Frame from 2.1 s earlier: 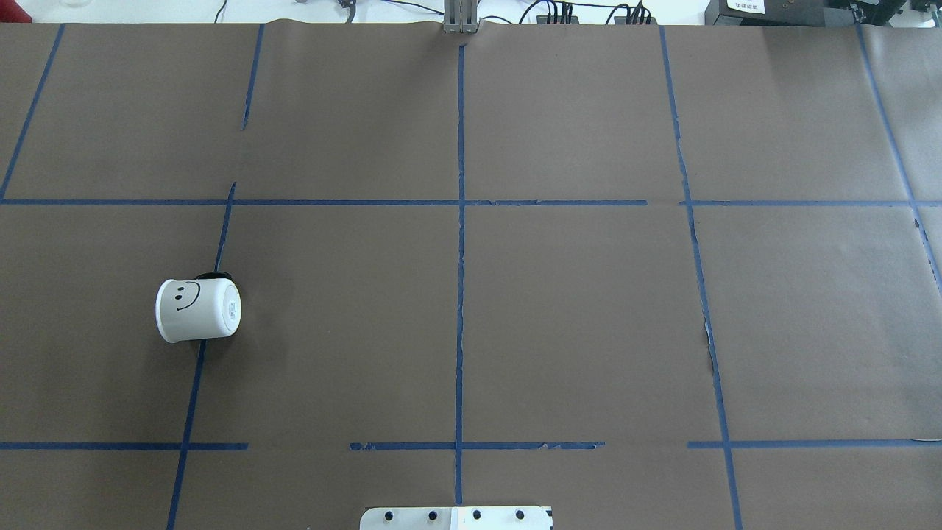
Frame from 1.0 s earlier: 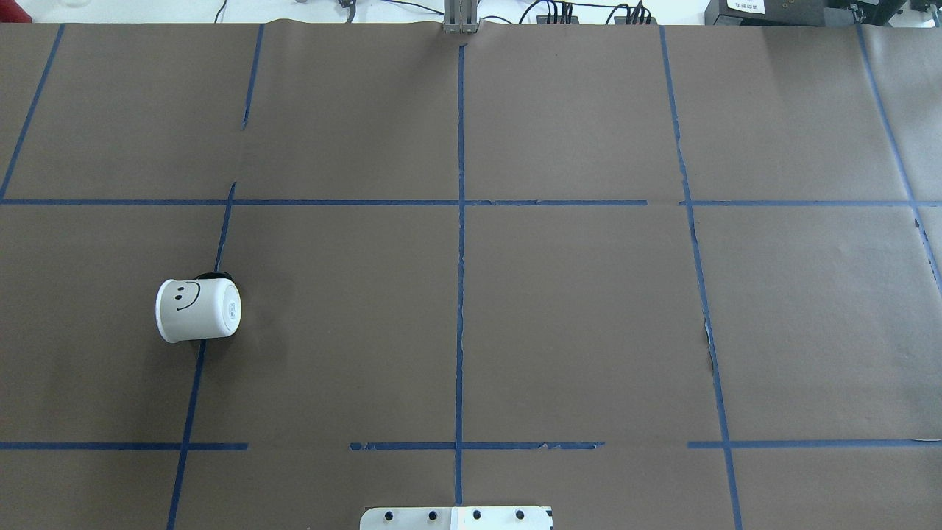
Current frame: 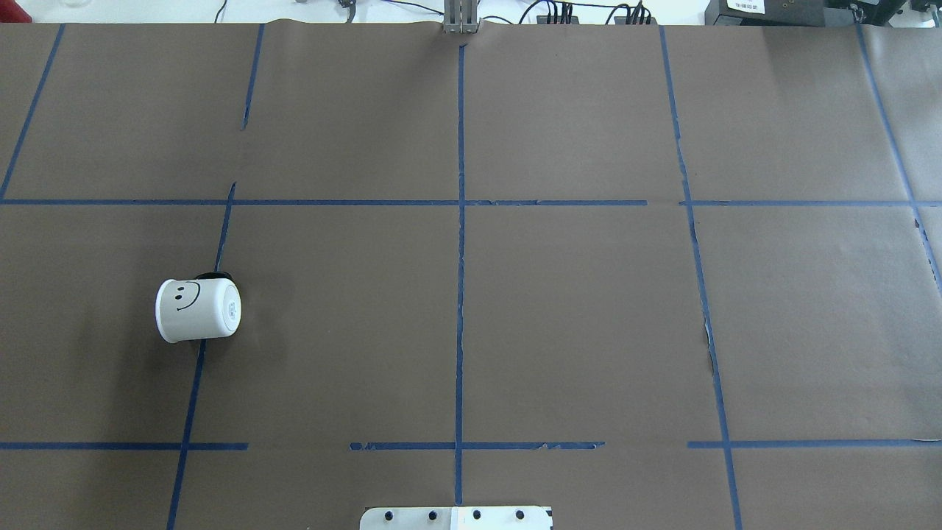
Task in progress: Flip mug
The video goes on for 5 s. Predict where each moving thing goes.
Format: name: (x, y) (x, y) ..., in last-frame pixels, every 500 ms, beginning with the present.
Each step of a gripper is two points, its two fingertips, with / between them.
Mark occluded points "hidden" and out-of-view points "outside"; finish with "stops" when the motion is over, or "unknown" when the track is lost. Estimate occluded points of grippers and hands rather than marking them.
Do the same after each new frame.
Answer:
robot's left gripper: outside outside (16, 241)/(40, 222) (95, 249)/(110, 222) (136, 274)/(143, 245) (146, 287)/(143, 256) (157, 292)/(153, 261) (168, 304)/(160, 275) (180, 308)/(171, 281) (179, 314)/(172, 289) (172, 303)/(164, 279)

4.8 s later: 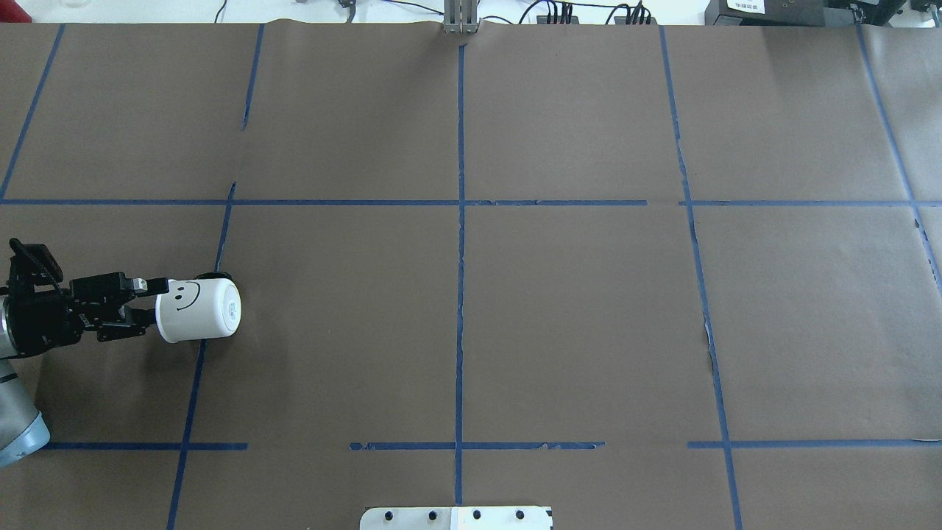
white smiley mug: (199, 308) (199, 308) (199, 305) (206, 296) (212, 290) (240, 274) (302, 244) (374, 226) (423, 250) (445, 272) (444, 283)
robot's left gripper: (176, 310)/(168, 286) (174, 295)/(166, 271) (180, 287)/(174, 266) (184, 276)/(183, 274) (185, 273)/(184, 271) (216, 251)/(216, 249) (285, 218)/(286, 215) (365, 190)/(367, 188) (428, 216)/(431, 213) (462, 240)/(465, 238) (464, 257)/(467, 255)

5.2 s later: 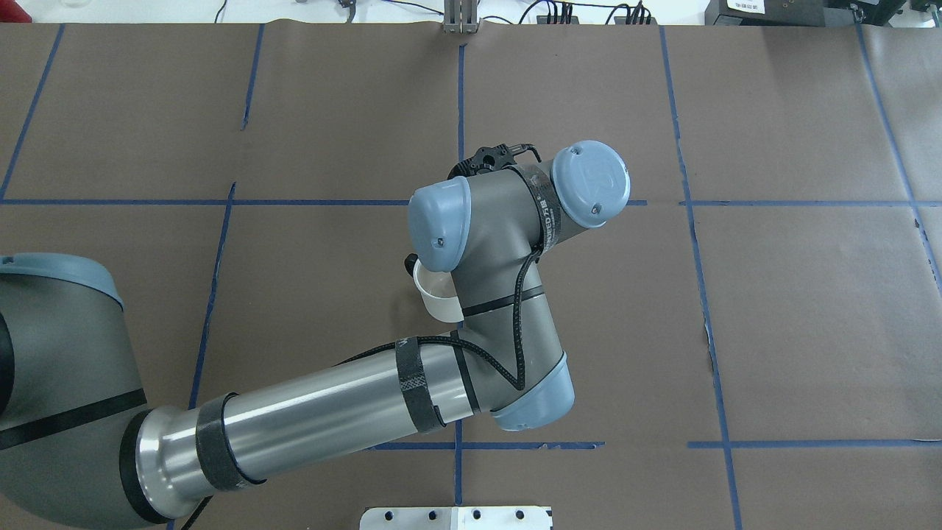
white smiley mug: (443, 286) (447, 250) (454, 250) (459, 256) hidden hidden (461, 258) stops
robot's left gripper: (463, 248)/(466, 247) (464, 222)/(468, 220) (473, 231)/(476, 230) (471, 242)/(488, 235) (457, 240)/(508, 223) (421, 204)/(480, 187) (341, 169)/(406, 152) (240, 130)/(307, 116) (114, 128)/(179, 127) outside/(20, 133) outside

